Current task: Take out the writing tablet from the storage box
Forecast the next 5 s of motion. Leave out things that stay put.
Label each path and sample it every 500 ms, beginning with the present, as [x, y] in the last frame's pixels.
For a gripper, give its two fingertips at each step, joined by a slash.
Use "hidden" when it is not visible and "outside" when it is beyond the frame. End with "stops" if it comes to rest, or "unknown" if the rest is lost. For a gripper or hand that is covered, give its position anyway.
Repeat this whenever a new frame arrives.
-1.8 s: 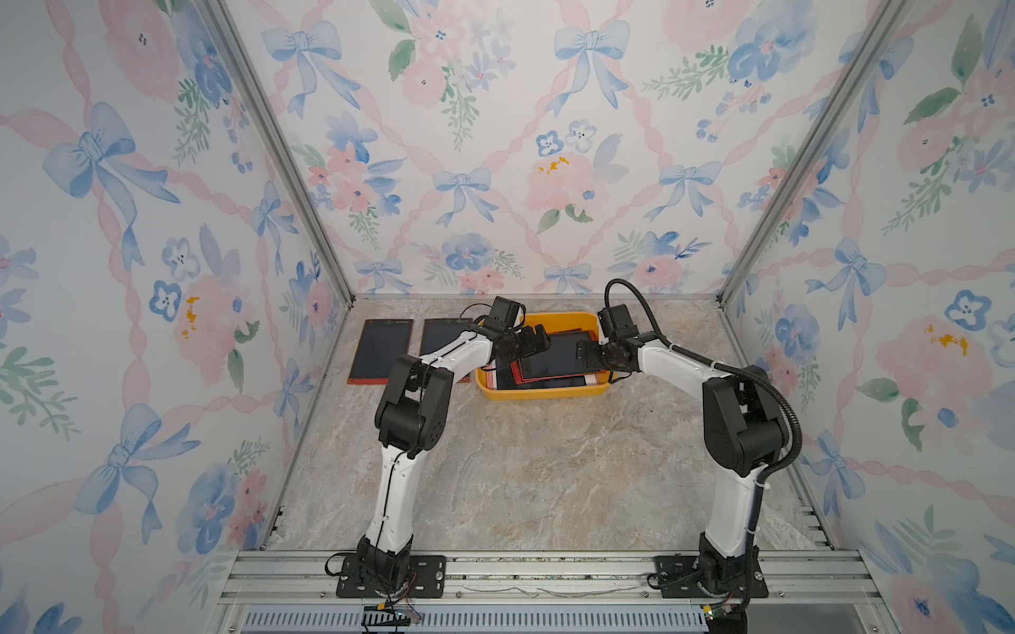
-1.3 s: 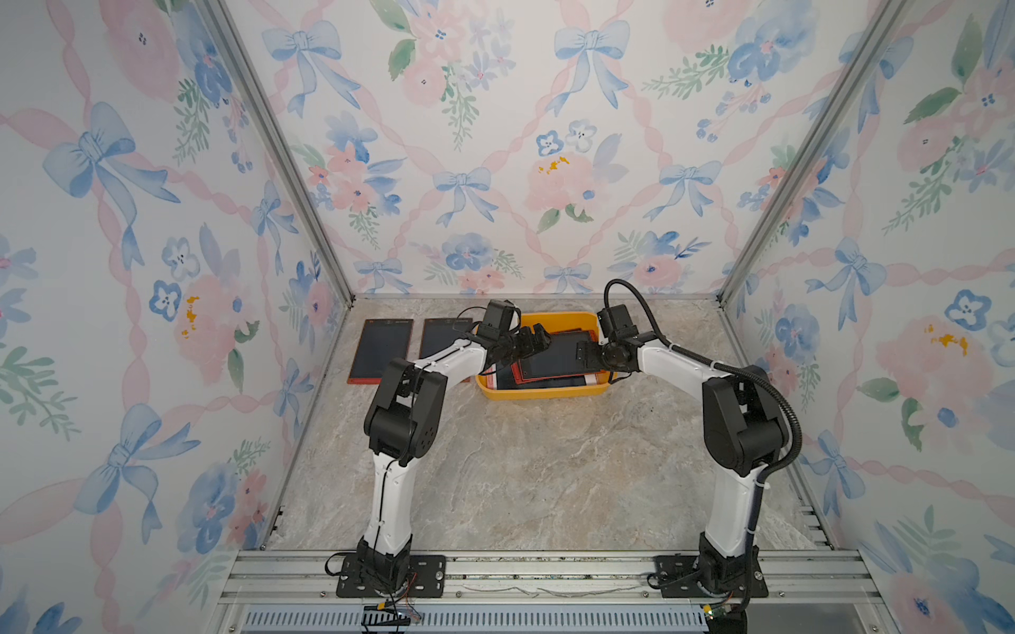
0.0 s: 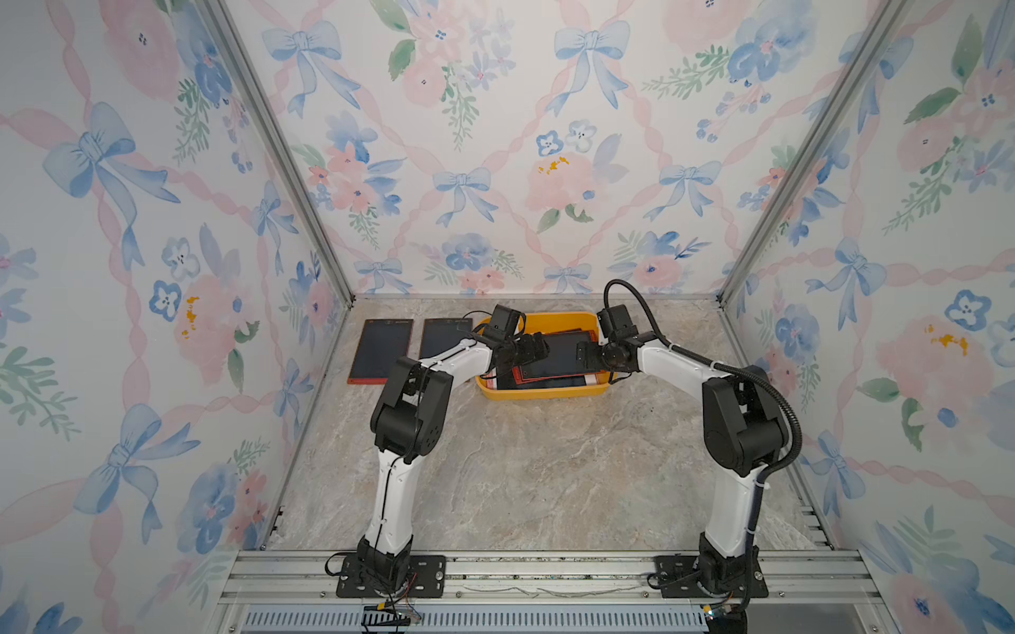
red-framed writing tablet: [555, 355] [563, 352] [570, 349] [573, 342] [577, 334] [573, 339] [569, 338] [566, 342] [569, 336] [535, 324] [501, 313]
red-framed writing tablet: [536, 357] [548, 356] [560, 355] [564, 353] [556, 349] [553, 349] [550, 349] [550, 349] [550, 349] [545, 346] [539, 344]
robot's left gripper: [519, 361]/[549, 350] [529, 354]/[558, 343] [536, 349]/[560, 335] [546, 334]/[565, 321] [575, 347]/[591, 334] [558, 350]/[574, 336] [544, 338]/[563, 331] [537, 345]/[548, 342] [542, 339]/[544, 338] [534, 330]/[535, 330] [495, 311]/[496, 310]

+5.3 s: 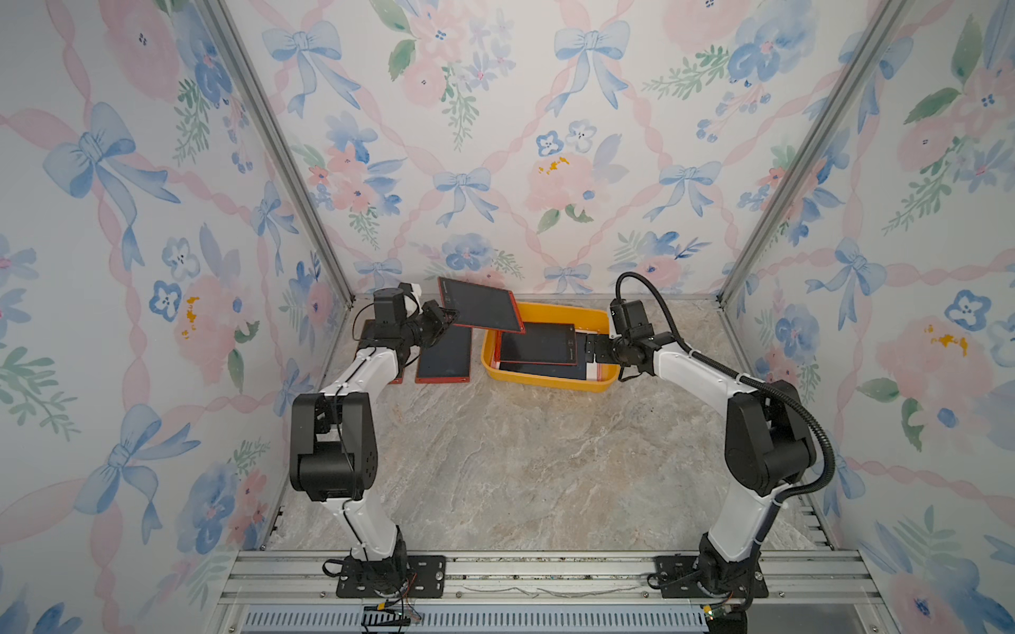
red-framed writing tablet: [481, 306] [389, 331] [341, 399] [350, 417] [345, 424] [342, 430] [350, 426] [359, 431] stops
robot's left gripper: [457, 315]/[458, 314] [377, 352]/[377, 350] [338, 417]/[338, 416] [350, 442]/[350, 440] [343, 452]/[343, 450] [346, 460]/[345, 457] [352, 453]/[352, 451] [367, 482]/[364, 462] [364, 485]/[362, 457] [334, 467]/[342, 426] [355, 379]/[385, 346]

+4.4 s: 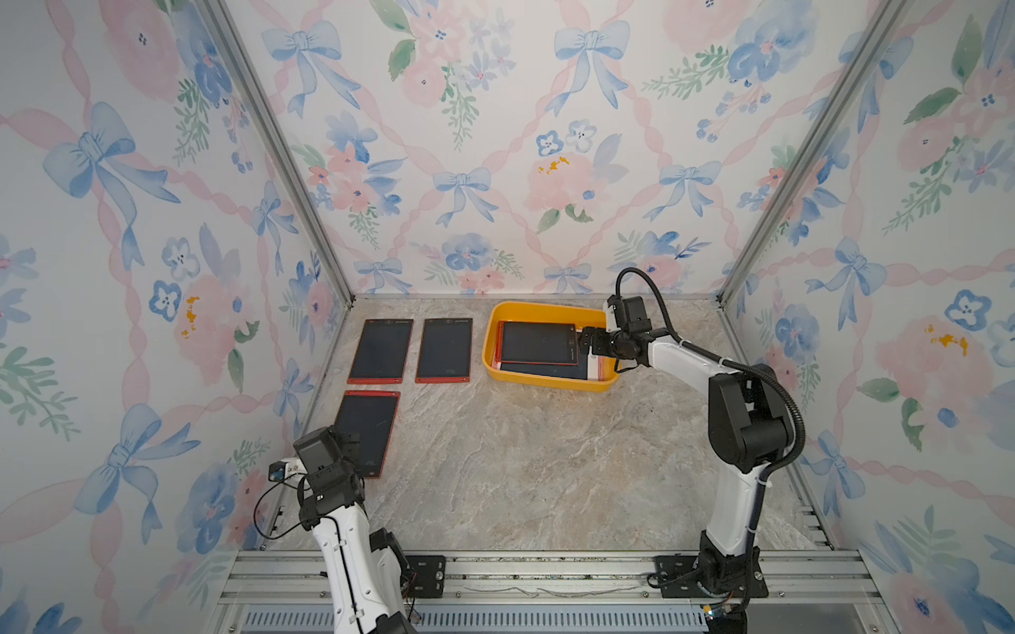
red-framed writing tablet: [536, 342] [539, 344] [539, 344] [540, 344] [541, 344] [542, 344] [550, 344] [562, 344] stops
robot's left gripper: [340, 479]/[344, 438] [334, 402]/[359, 364] [475, 319]/[513, 313] [511, 337]/[548, 338] [501, 346]/[536, 345] [500, 352]/[534, 349] [507, 348]/[540, 343] [528, 348]/[560, 344] stops
robot's right gripper: [580, 341]/[612, 345] [584, 341]/[616, 345] [594, 340]/[628, 345] [602, 350]/[636, 356] [599, 353]/[633, 359] [595, 350]/[628, 357] stops

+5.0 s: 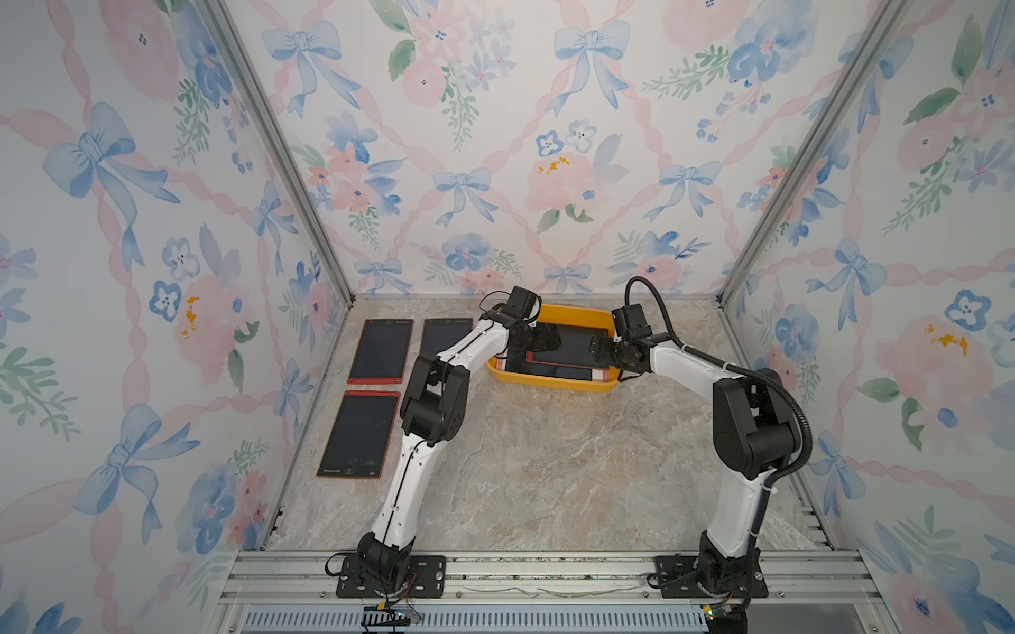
robot's left gripper: [530, 347]/[561, 343] [524, 347]/[555, 344] [529, 347]/[560, 345] [539, 350]/[568, 349] [546, 344]/[572, 341] [571, 343]/[592, 340] [531, 342]/[557, 337] [513, 360]/[544, 357] [508, 368]/[540, 364] [515, 362]/[546, 355] [527, 358]/[558, 351]

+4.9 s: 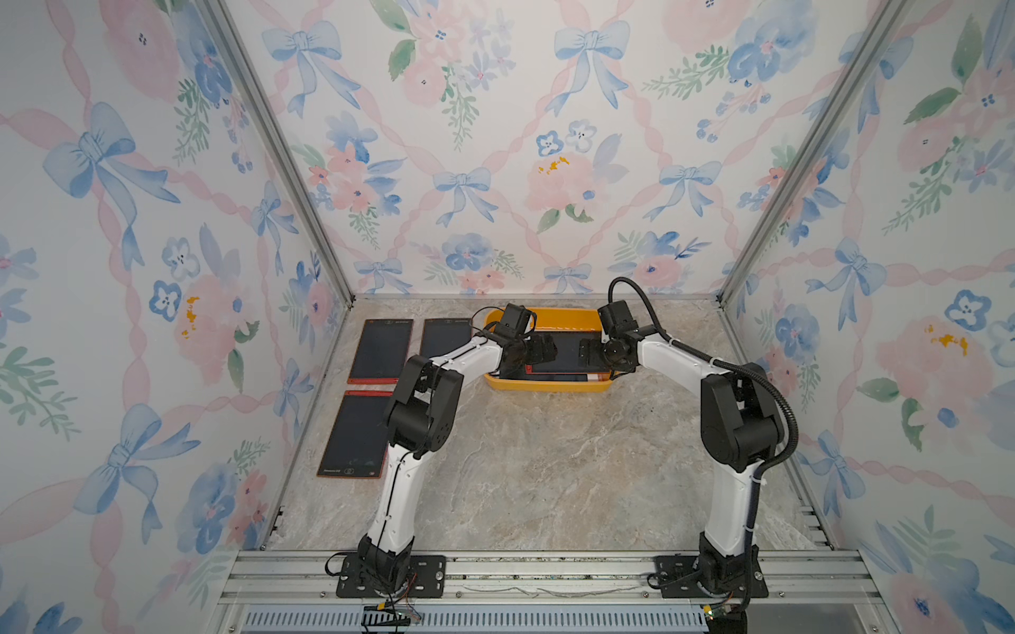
red-framed writing tablet: [565, 352] [573, 350] [579, 344] [582, 334] [579, 338] [577, 338] [576, 341] [576, 340] [576, 337] [559, 325] [514, 314]
robot's left gripper: [526, 358]/[557, 352] [537, 356]/[560, 342] [545, 344]/[562, 328] [574, 345]/[585, 327] [567, 346]/[578, 328] [558, 344]/[572, 335] [547, 350]/[559, 346] [539, 343]/[549, 340] [547, 334]/[549, 333] [538, 324]/[539, 323] [495, 313]/[496, 311]
robot's right gripper: [580, 358]/[613, 362] [588, 356]/[622, 362] [593, 358]/[627, 364] [588, 350]/[621, 358] [587, 354]/[619, 361] [586, 355]/[619, 361] [586, 355]/[619, 361] [587, 355]/[619, 362] [592, 347]/[626, 354] [598, 339]/[633, 346] [599, 335]/[633, 343]

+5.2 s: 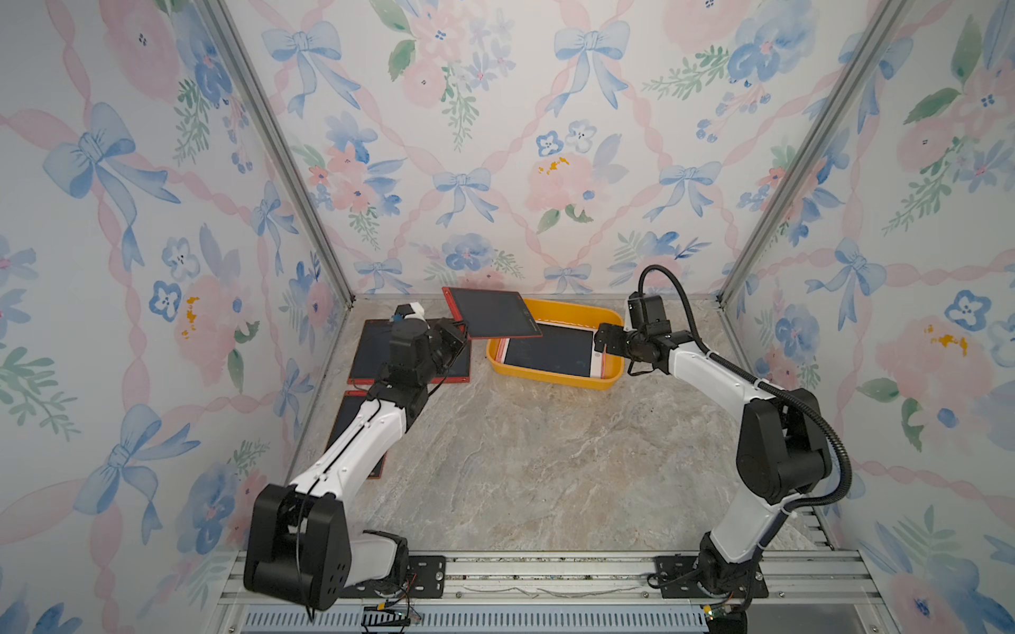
red-framed writing tablet: [492, 312] [447, 360] [426, 400] [424, 412] [425, 419] [426, 422] [426, 408] [424, 382] [430, 370] [439, 371] [444, 369]
robot's left gripper: [466, 325]/[467, 324] [423, 385]/[423, 383] [417, 427]/[417, 426] [409, 442]/[409, 440] [413, 451]/[413, 449] [421, 454]/[421, 452] [415, 445]/[415, 443] [414, 410]/[414, 408] [423, 401]/[423, 400] [430, 402]/[430, 400] [434, 402]/[434, 400]
robot's right gripper: [597, 337]/[630, 344] [591, 338]/[623, 346] [589, 336]/[620, 344] [588, 336]/[619, 344] [589, 337]/[621, 346] [593, 338]/[623, 347] [553, 349]/[579, 364] [516, 354]/[528, 376] [480, 369]/[487, 392] [473, 359]/[475, 373] [470, 365]/[471, 373]

